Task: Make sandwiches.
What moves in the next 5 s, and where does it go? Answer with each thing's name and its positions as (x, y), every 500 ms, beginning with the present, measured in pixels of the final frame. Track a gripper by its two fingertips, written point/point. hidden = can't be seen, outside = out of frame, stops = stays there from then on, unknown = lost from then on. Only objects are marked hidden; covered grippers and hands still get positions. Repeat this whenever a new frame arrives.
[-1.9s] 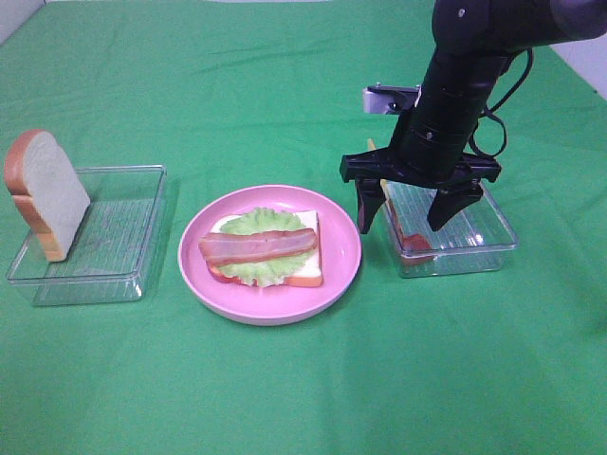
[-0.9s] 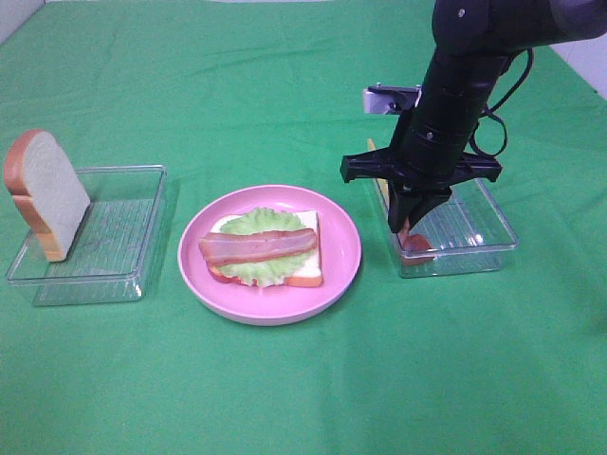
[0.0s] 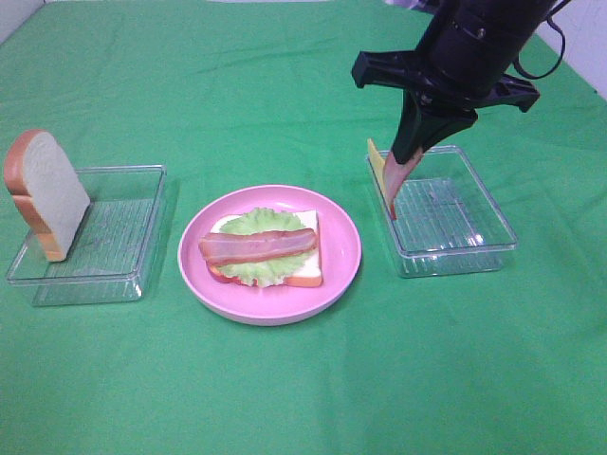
bacon strip: (397, 176) (280, 208) (206, 225) (212, 234) (230, 241) (239, 235) (239, 251) stops
right gripper: (399, 163)/(410, 160) (287, 193)/(298, 192) (215, 210)/(225, 210) (221, 219)/(231, 218) (248, 227)/(257, 225) (267, 214)/(283, 211) (248, 199)/(305, 191) (283, 146)/(362, 141) (322, 138)/(399, 137) (335, 153)/(406, 152) (340, 171)/(404, 168)

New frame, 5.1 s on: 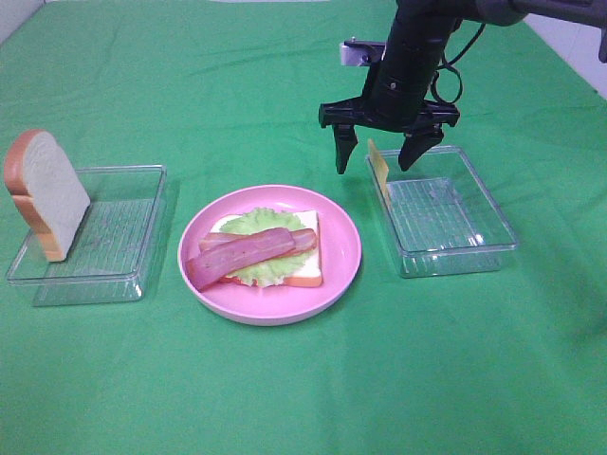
yellow cheese slice: (379, 173) (379, 173) (380, 177) (379, 173) (379, 151) (376, 133) (302, 149) (246, 186) (234, 218) (250, 233) (264, 242)
right gripper: (340, 173)/(404, 171) (356, 177)/(390, 173) (368, 177)/(380, 174) (368, 174)/(376, 171) (371, 149)/(379, 146) (372, 128)/(379, 125) (299, 143)/(307, 144) (241, 182)/(249, 185) (234, 213)/(242, 216) (247, 217)/(255, 218) (278, 199)/(348, 195)

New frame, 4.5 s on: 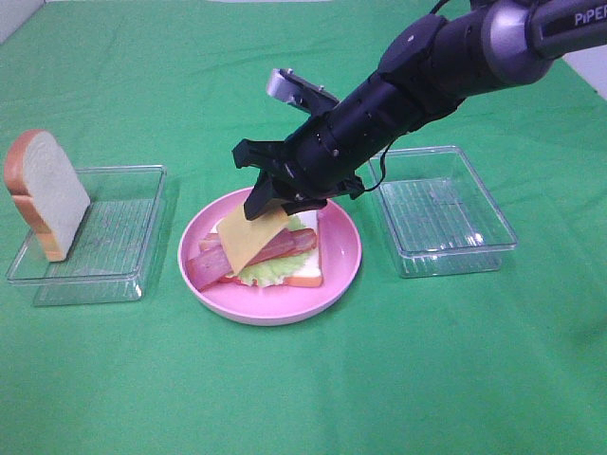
yellow cheese slice: (251, 233) (264, 242) stops
right gripper: (248, 216)/(256, 217) (286, 197)/(357, 193) (406, 161)/(490, 160) (530, 185)/(605, 185) (596, 272)/(605, 272) outside outside outside outside outside outside

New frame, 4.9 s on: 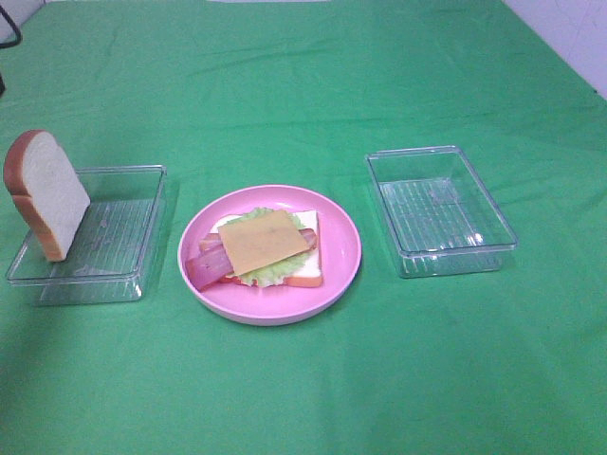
white bread slice: (46, 194) (46, 194) (46, 194) (46, 192) (46, 190) (56, 182) (103, 152) (163, 140) (246, 186) (272, 187) (279, 209)
left gripper: outside (2, 161)/(80, 165) (8, 189)/(90, 190) (18, 188)/(77, 188) (29, 187)/(63, 186) (46, 181)/(61, 178) (90, 156)/(104, 147) (149, 148)/(160, 135) (238, 197)/(245, 182) (264, 198)/(272, 184) (270, 218)/(279, 204)

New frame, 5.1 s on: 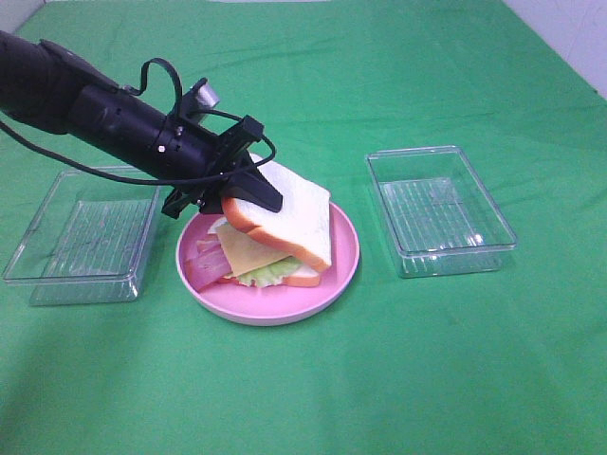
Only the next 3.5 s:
white bread slice: (279, 212) (274, 223) (267, 227) (264, 233) stops
left gripper: (270, 222)/(280, 208) (265, 229)/(274, 215) (228, 230)/(276, 201) (105, 173)/(184, 171) (0, 90)/(44, 88) outside outside outside

